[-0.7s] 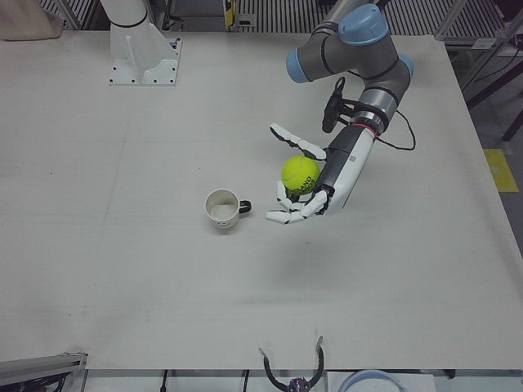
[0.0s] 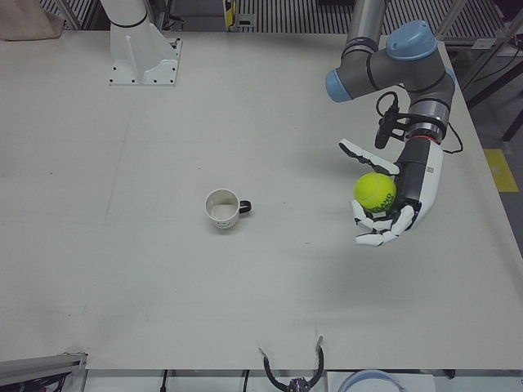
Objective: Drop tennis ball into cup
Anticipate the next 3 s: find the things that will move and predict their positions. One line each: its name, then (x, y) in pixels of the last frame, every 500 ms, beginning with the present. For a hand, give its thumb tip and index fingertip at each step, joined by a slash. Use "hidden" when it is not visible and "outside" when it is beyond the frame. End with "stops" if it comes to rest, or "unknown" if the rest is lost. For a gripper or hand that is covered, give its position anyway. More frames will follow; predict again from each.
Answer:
yellow tennis ball: (375, 193) (303, 193) (230, 193) (213, 192) (218, 190) (219, 197) (221, 204)
robot hand: (341, 143)/(356, 239) (276, 146)/(276, 231) (212, 150)/(195, 224) (196, 153)/(176, 227) (198, 156)/(183, 234) (200, 157)/(185, 236) (202, 158)/(186, 237)

